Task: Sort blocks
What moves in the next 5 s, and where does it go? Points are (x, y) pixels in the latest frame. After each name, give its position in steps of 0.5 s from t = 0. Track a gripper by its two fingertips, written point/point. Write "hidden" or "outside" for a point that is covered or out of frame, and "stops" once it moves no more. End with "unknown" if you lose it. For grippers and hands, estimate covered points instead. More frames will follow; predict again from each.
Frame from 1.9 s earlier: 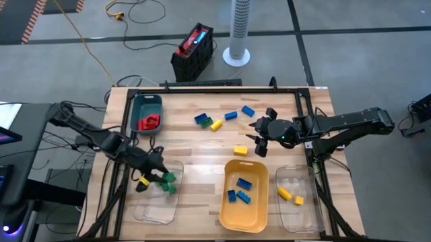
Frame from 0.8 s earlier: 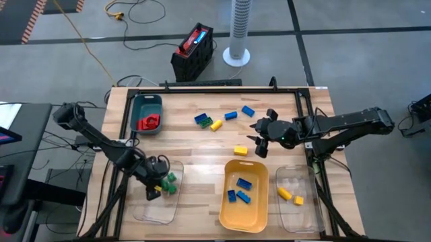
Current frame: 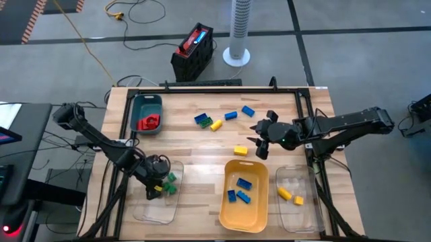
yellow block: (216, 125) (216, 125) (216, 125) (216, 125) (216, 125) (216, 125) (216, 125) hidden (216, 120) (224, 118) (232, 117)
robot's left gripper: (165, 179)/(165, 186) (185, 166)/(184, 174) (200, 138)/(200, 146) (204, 116)/(206, 122) (205, 115)/(208, 123) (204, 117)/(205, 126) (219, 117)/(222, 126) (217, 124)/(219, 131) (217, 119)/(217, 124) (231, 115)/(232, 120) (233, 113)/(234, 117)
robot's right gripper: (247, 138)/(250, 129) (247, 137)/(251, 127) (249, 120)/(253, 112) (246, 114)/(250, 107) (247, 124)/(250, 116) (252, 140)/(256, 131) (253, 137)/(257, 128) (253, 139)/(257, 130) (254, 140)/(258, 130) (249, 134)/(253, 125) (241, 127)/(247, 116)

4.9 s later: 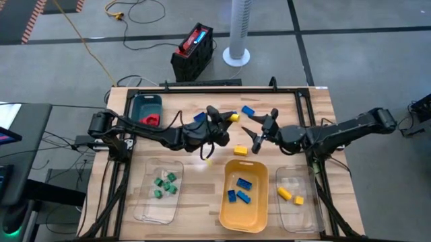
yellow block: (232, 117) (233, 116) (233, 116) (240, 117) (257, 122) (273, 126) (286, 157) hidden hidden (294, 192) (294, 192)
robot's left gripper: (233, 113)/(234, 117) (233, 112)/(234, 116) (235, 113)/(236, 117) (236, 113)/(236, 117) (234, 111)/(234, 118) (230, 113)/(231, 122) (227, 115)/(228, 124) (220, 112)/(221, 125) (219, 122)/(220, 134) (215, 118)/(218, 130) (212, 123)/(214, 135)
robot's right gripper: (242, 127)/(248, 117) (234, 124)/(240, 113) (231, 121)/(237, 111) (230, 118)/(234, 110) (232, 118)/(234, 113) (268, 130)/(270, 125) (291, 174)/(293, 169) (291, 192)/(292, 188) (290, 192)/(295, 179) (261, 138)/(268, 126) (247, 115)/(254, 104)

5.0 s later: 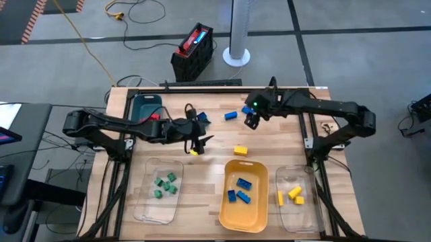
blue block: (248, 111) (248, 111) (248, 111) (248, 111) (248, 111) (248, 111) (248, 111) (248, 111) (249, 110) (251, 108) (246, 143)
robot's left gripper: (212, 123)/(214, 135) (196, 116)/(200, 128) (186, 115)/(190, 127) stops
robot's right gripper: (247, 115)/(254, 104) (241, 110)/(248, 101) (242, 116)/(249, 108) (245, 120)/(253, 112) (249, 117)/(257, 109) (246, 116)/(253, 108) (245, 113)/(253, 106) (243, 116)/(250, 108) (246, 114)/(249, 111) (249, 112)/(252, 109) (244, 143)/(244, 138)

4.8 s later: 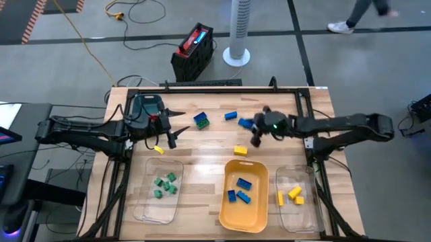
blue block: (246, 124) (246, 171) (243, 184) stops
robot's right gripper: (245, 125)/(247, 121) (247, 175)/(246, 170) (245, 189)/(244, 185) (246, 193)/(245, 186) (245, 193)/(244, 184) (245, 188)/(243, 178) (233, 153)/(234, 143) (228, 129)/(230, 120) (217, 129)/(219, 119) (215, 127)/(218, 119) (217, 131)/(220, 122)

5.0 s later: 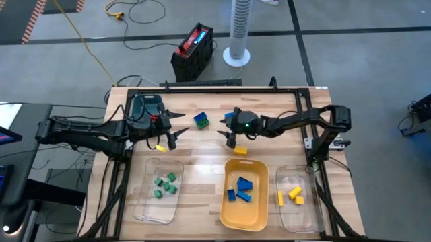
robot's left gripper: (186, 115)/(190, 127) (186, 115)/(190, 127) (186, 114)/(189, 126) (185, 114)/(189, 126) (185, 115)/(189, 127) (185, 115)/(189, 127) (185, 115)/(189, 127) (185, 115)/(189, 127) (184, 118)/(187, 130) (185, 123)/(187, 134) (186, 124)/(188, 136)
robot's right gripper: (217, 131)/(220, 122) (226, 128)/(227, 118) (227, 127)/(228, 117) (227, 126)/(226, 116) (230, 122)/(229, 114) (231, 119)/(231, 111) (232, 120)/(233, 111) (233, 119)/(233, 114) (235, 125)/(235, 123) (236, 161)/(236, 158) (250, 187)/(249, 183)

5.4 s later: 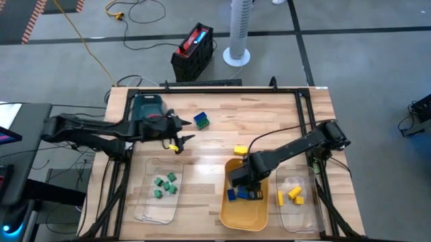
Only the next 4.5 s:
long green block: (203, 124) hidden hidden hidden (206, 130) (207, 130) (202, 136) (173, 170) (163, 185) (162, 188)
robot's left gripper: (192, 123)/(195, 134) (206, 124)/(208, 135) (204, 121)/(207, 131) (203, 124)/(205, 133) (204, 128)/(206, 137) (206, 129)/(208, 137) (205, 132)/(206, 137) (168, 174)/(166, 179) (162, 173)/(163, 182) (181, 128)/(184, 136)
robot's right gripper: (250, 186)/(249, 176) (253, 145)/(256, 136) (253, 122)/(257, 112) stops

